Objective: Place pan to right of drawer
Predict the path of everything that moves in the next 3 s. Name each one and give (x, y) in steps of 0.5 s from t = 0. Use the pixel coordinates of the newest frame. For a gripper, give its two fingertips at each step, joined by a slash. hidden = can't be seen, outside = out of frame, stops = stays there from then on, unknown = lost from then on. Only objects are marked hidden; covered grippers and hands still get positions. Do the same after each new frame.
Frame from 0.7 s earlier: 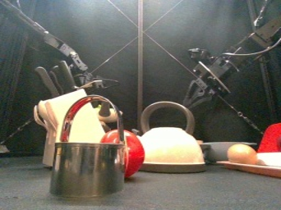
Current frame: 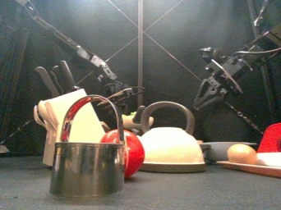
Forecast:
left gripper: (136, 121)/(131, 123) (138, 131)/(132, 133) (139, 141)/(134, 143) (140, 151)/(135, 153) (142, 152)/(134, 153) (144, 152)/(132, 153) (144, 151)/(131, 153)

